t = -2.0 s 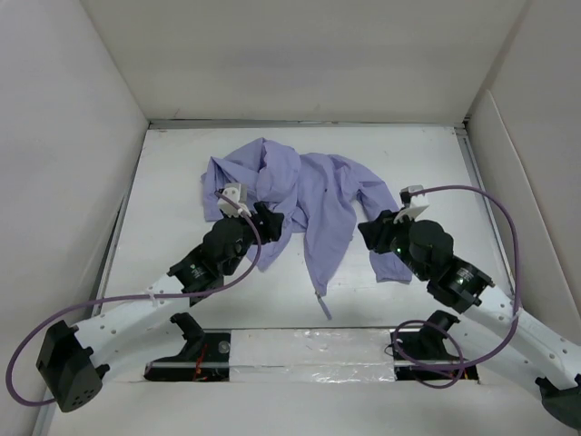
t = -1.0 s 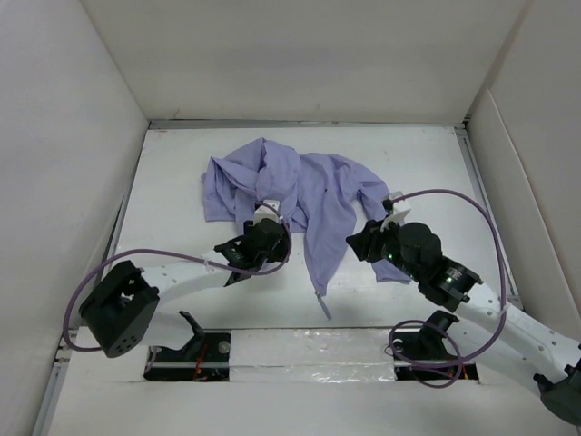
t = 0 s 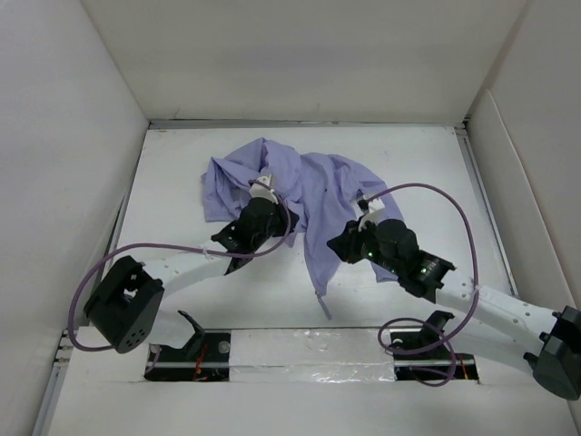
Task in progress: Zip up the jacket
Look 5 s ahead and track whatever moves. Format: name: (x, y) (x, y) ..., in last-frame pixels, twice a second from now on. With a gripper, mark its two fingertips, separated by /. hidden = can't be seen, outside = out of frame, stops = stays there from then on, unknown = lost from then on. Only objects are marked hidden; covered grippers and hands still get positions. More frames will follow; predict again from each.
robot's left gripper: (295, 217)/(298, 216) (299, 209)/(301, 208) (301, 209)/(304, 207) (303, 209)/(305, 207) (278, 209)/(291, 205) (260, 224)/(273, 225) (265, 223)/(277, 225) (271, 220)/(283, 224) (273, 221)/(281, 225) (277, 221)/(283, 224) (280, 223)/(282, 224)
robot's right gripper: (327, 241)/(331, 240) (306, 237)/(317, 234) (297, 235)/(305, 232) (300, 231)/(300, 231) (294, 221)/(294, 221) (279, 221)/(279, 221) (282, 218)/(282, 218) stops

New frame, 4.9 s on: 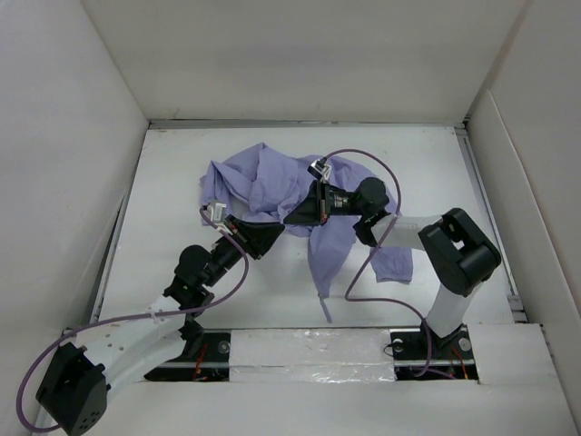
robot's left gripper: (280, 222)/(283, 224) (281, 223)/(282, 224) (284, 226)/(286, 227) (280, 224)/(282, 224) (272, 218)/(273, 217) (276, 220)/(277, 219) stops
robot's right gripper: (284, 220)/(284, 220) (284, 220)/(284, 220) (284, 221)/(284, 221) (288, 217)/(287, 220) (317, 244)/(317, 244) (327, 286)/(335, 288) (321, 285)/(329, 286) (322, 289)/(327, 290) (325, 290)/(325, 290) (301, 244)/(301, 244) (294, 230)/(294, 230)

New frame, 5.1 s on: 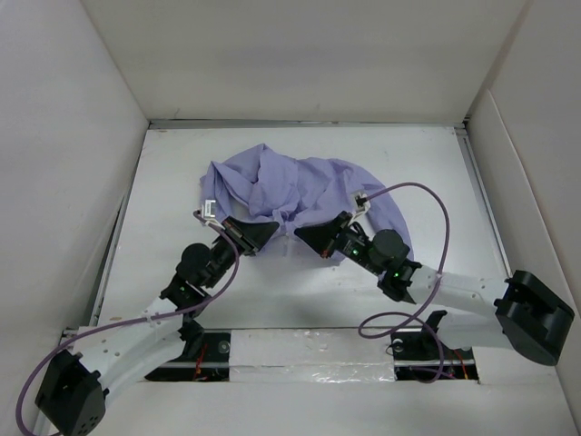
robot's left gripper: (276, 223)/(277, 222) (278, 223)/(279, 223) (279, 222)/(280, 222) (280, 221)/(281, 221) (281, 221)/(281, 221) (281, 223)/(282, 223) (283, 224)/(283, 224) (283, 224)/(283, 225) (284, 227)/(285, 227) (278, 225)/(279, 225) (276, 208)/(277, 208)
robot's right gripper: (295, 229)/(295, 229) (299, 224)/(299, 224) (297, 223)/(297, 223) (298, 222)/(298, 222) (298, 222)/(298, 222) (298, 222)/(298, 222) (298, 221)/(298, 221) (298, 221)/(298, 221) (296, 217)/(296, 217) (297, 217)/(297, 217) (301, 212)/(301, 212)

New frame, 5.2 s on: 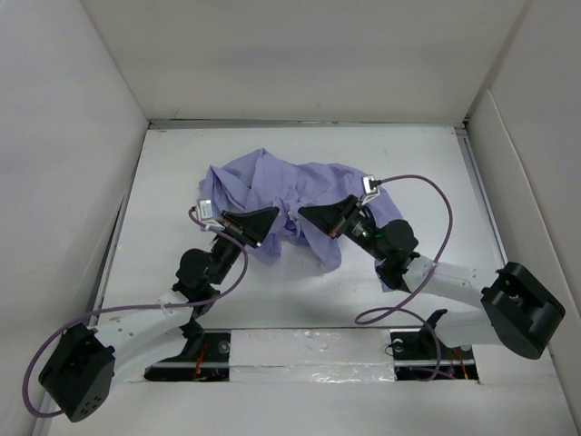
robot's left gripper: (275, 206)/(277, 206) (273, 205)/(274, 206) (272, 206)/(274, 207) (267, 210)/(269, 210) (275, 228)/(276, 228) (280, 237)/(281, 237) (282, 237)/(284, 237) (283, 236)/(284, 236) (282, 234)/(283, 235) (276, 235)/(280, 237) (274, 233)/(281, 237)
robot's right gripper: (300, 208)/(300, 208) (291, 204)/(291, 204) (291, 203)/(291, 203) (302, 231)/(302, 231) (306, 267)/(316, 267) (314, 236)/(314, 236) (285, 229)/(291, 227) (283, 230)/(286, 229) (283, 232)/(285, 231) (292, 224)/(292, 224) (288, 229)/(288, 229)

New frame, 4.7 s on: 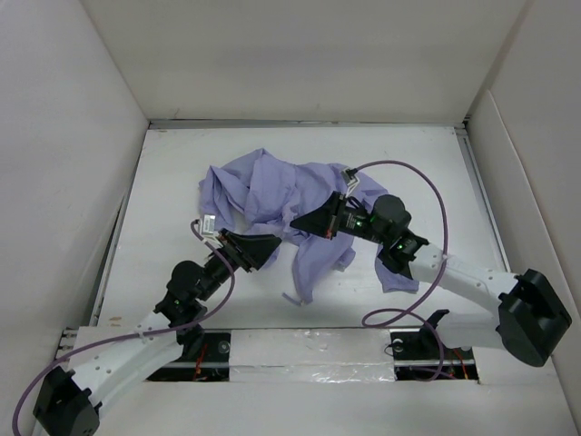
robot's left gripper: (273, 235)/(279, 237) (273, 230)/(279, 235) (277, 230)/(282, 235) (279, 231)/(282, 235) (281, 232)/(282, 234) (273, 224)/(275, 225) (267, 213)/(269, 212) stops
robot's right gripper: (291, 224)/(291, 224) (290, 230)/(290, 230) (287, 231)/(287, 231) (284, 232)/(284, 232) (283, 232)/(283, 232) (295, 236)/(296, 237) (309, 265)/(309, 265) (305, 300)/(305, 300) (309, 304)/(315, 301) (310, 303)/(319, 300) (307, 301)/(312, 299)

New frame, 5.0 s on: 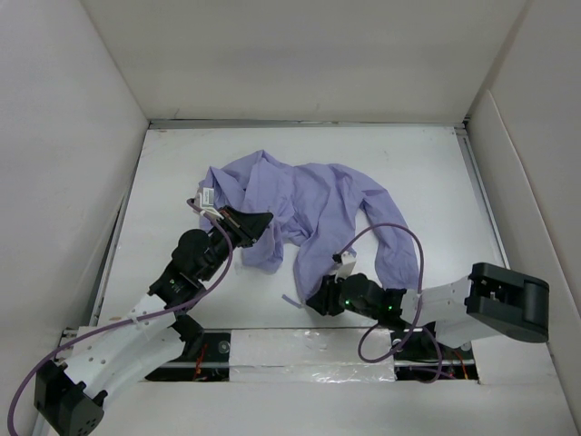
robot's left gripper: (268, 214)/(271, 213) (269, 214)/(271, 213) (269, 214)/(271, 213) (274, 210)/(275, 210) (279, 214)/(281, 213) (281, 215)/(282, 215) (282, 217)/(283, 216) (283, 218)/(284, 218) (286, 221)/(287, 221) (288, 223)/(289, 224) (287, 228)/(288, 228)
robot's right gripper: (307, 301)/(312, 299) (307, 298)/(307, 298) (301, 248)/(301, 248) (300, 225)/(300, 225) (298, 219)/(298, 219) (297, 217)/(297, 217) (298, 217)/(298, 217) (299, 216)/(299, 216) (298, 217)/(298, 217) (298, 214)/(298, 214) (291, 214)/(291, 214)

